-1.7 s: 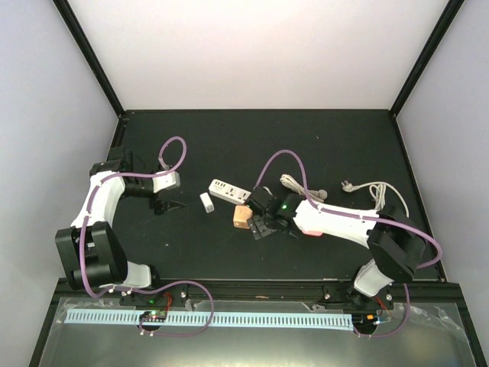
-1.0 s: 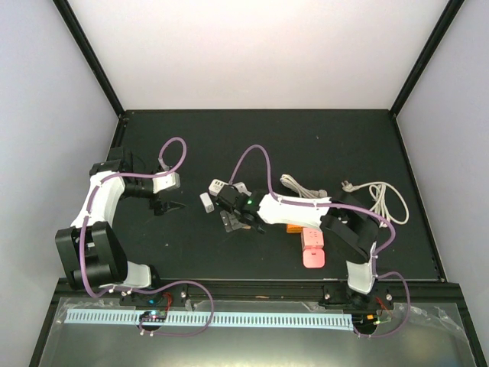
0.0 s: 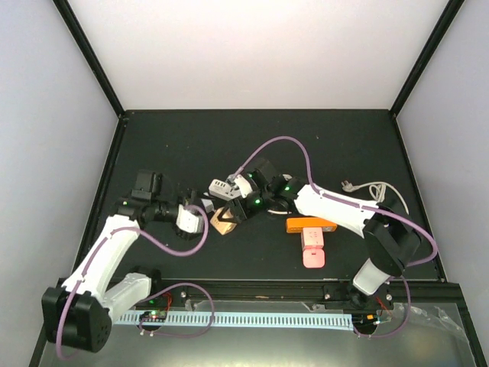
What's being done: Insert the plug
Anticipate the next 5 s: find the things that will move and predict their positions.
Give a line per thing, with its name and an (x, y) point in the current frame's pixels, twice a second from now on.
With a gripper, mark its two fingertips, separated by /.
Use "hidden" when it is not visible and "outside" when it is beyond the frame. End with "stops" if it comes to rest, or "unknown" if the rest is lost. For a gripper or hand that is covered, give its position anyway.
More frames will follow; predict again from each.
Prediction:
peach cube adapter: (223, 221) (217, 226) (215, 227) (218, 228) (214, 204) (215, 203) (215, 202) (221, 193) (219, 193) (225, 190) (246, 182)
left gripper: (203, 231)/(206, 199) (207, 233)/(212, 210) (209, 233)/(214, 213) (212, 233)/(216, 213) (209, 213)/(213, 195) (211, 212)/(214, 192) (205, 210)/(212, 186) (213, 211)/(213, 181) (219, 205)/(219, 181) stops
right gripper: (219, 219)/(228, 225) (212, 223)/(222, 229) (211, 223)/(221, 229) (212, 223)/(222, 229) (230, 212)/(236, 206) (215, 212)/(227, 195) (210, 205)/(223, 195) (217, 190)/(224, 198) (214, 187)/(221, 197) (220, 186)/(227, 193) (239, 183)/(247, 181)

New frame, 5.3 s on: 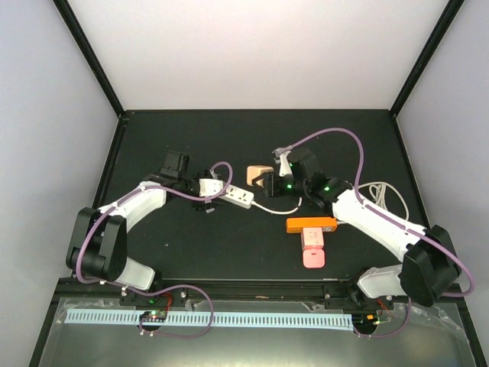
peach cube adapter: (260, 176) (267, 180) (270, 183) (274, 183) (270, 188) (259, 199) (249, 209) (235, 221) (235, 225) stops
small white charger plug: (207, 203) hidden (186, 200) (186, 200) hidden hidden hidden (186, 200) stops
white power strip: (231, 193) (231, 193) (231, 193) (231, 194) (232, 202) (232, 215) (232, 228) stops
left gripper: (223, 205)/(222, 177) (211, 207)/(213, 183) (210, 202)/(217, 174) (219, 195)/(227, 162) (219, 204)/(228, 172) (213, 221)/(222, 194) (207, 238)/(216, 217) (186, 199)/(183, 188) (176, 189)/(172, 182) stops
right gripper: (252, 181)/(261, 174) (260, 186)/(268, 178) (263, 189)/(270, 180) (266, 189)/(274, 180) (263, 194)/(270, 185) (255, 204)/(261, 193) (246, 214)/(252, 202) (229, 224)/(244, 218) (226, 228)/(246, 223) stops

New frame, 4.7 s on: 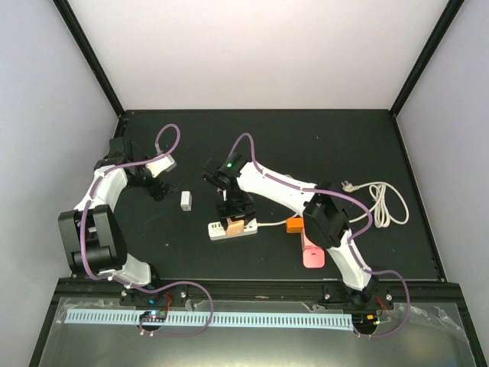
left gripper: (176, 190)/(173, 183) (176, 190)/(173, 183) (177, 190)/(173, 183) (178, 191)/(174, 185) (178, 191)/(174, 185) (178, 191)/(174, 185) (177, 193)/(174, 187) (178, 196)/(175, 190) (180, 201)/(181, 192) (183, 205)/(189, 193) (187, 200)/(192, 188)
right gripper: (225, 229)/(247, 223) (224, 228)/(246, 222) (222, 226)/(244, 222) (222, 229)/(244, 225) (223, 231)/(246, 227) (223, 231)/(245, 227) (222, 231)/(245, 227) (212, 222)/(244, 216) (224, 223)/(253, 218) (241, 227)/(262, 223) (252, 219)/(253, 203)

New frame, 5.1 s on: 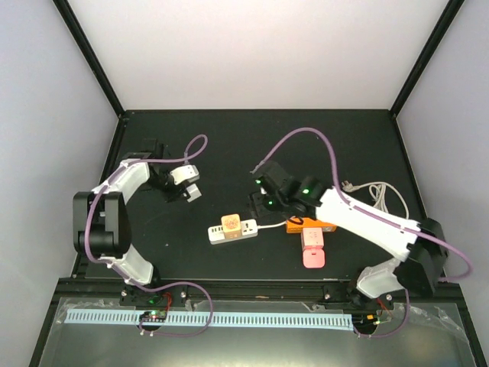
small white charger plug: (193, 193) (214, 206) (217, 202) (219, 176) (217, 160) (216, 162) (216, 165) (260, 176) (273, 211) (256, 218) (253, 221)
left gripper: (188, 199)/(193, 187) (206, 209)/(211, 200) (211, 207)/(213, 197) (214, 181)/(212, 173) (212, 166)/(209, 158) (213, 173)/(205, 160) (214, 180)/(201, 162) (212, 175)/(202, 171) (215, 228)/(220, 197) (209, 222)/(204, 188) (208, 221)/(200, 186)
right gripper: (254, 216)/(251, 197) (243, 219)/(235, 207) (231, 220)/(230, 207) (236, 198)/(230, 186) (218, 174)/(227, 171) (217, 170)/(225, 170) (216, 165)/(223, 170) (258, 176)/(266, 180) (270, 212)/(279, 207) (250, 216)/(262, 213) (247, 218)/(260, 215)

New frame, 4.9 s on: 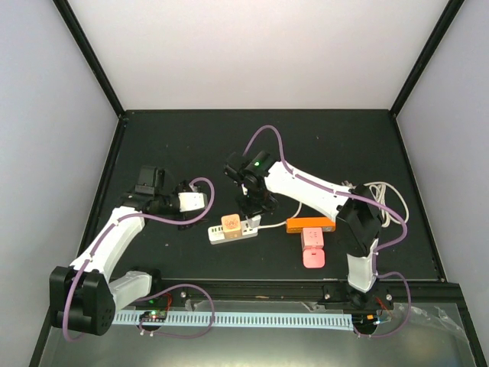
small white charger plug: (254, 220) (248, 223) (249, 226) (249, 226) (248, 225) (248, 226) (249, 227) (243, 228) stops
left gripper: (208, 221)/(200, 186) (206, 222)/(199, 187) (206, 222)/(199, 189) (206, 223)/(199, 190) (205, 226)/(199, 192) (204, 226)/(198, 192) (203, 226)/(197, 192) (204, 225)/(198, 192) (206, 225)/(202, 194) (216, 224)/(213, 196) (232, 222)/(234, 204)
right gripper: (248, 218)/(261, 215) (242, 220)/(256, 217) (242, 222)/(257, 219) (242, 222)/(257, 219) (241, 222)/(256, 219) (241, 223)/(256, 220) (241, 225)/(256, 222) (237, 225)/(251, 222) (233, 222)/(249, 220) (238, 223)/(251, 220) (239, 226)/(249, 223)

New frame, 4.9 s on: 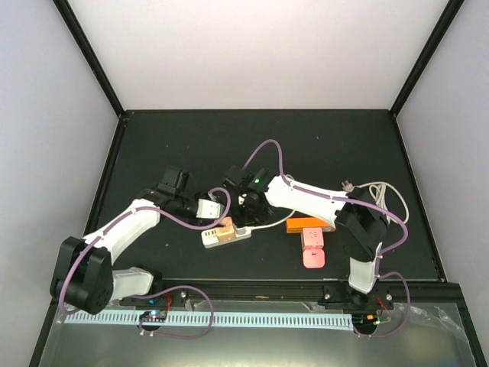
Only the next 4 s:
left gripper: (231, 222)/(233, 203) (238, 222)/(239, 210) (238, 223)/(240, 211) (236, 220)/(236, 206) (218, 202)/(211, 186) (196, 180)/(179, 162) (193, 176)/(168, 163) (189, 173)/(158, 163) (188, 172)/(157, 163)
right gripper: (238, 226)/(249, 223) (240, 226)/(249, 223) (241, 226)/(250, 224) (238, 226)/(251, 223) (276, 196)/(290, 194) (325, 159)/(340, 157) (351, 181)/(366, 171) (338, 181)/(350, 167) (336, 178)/(345, 162)

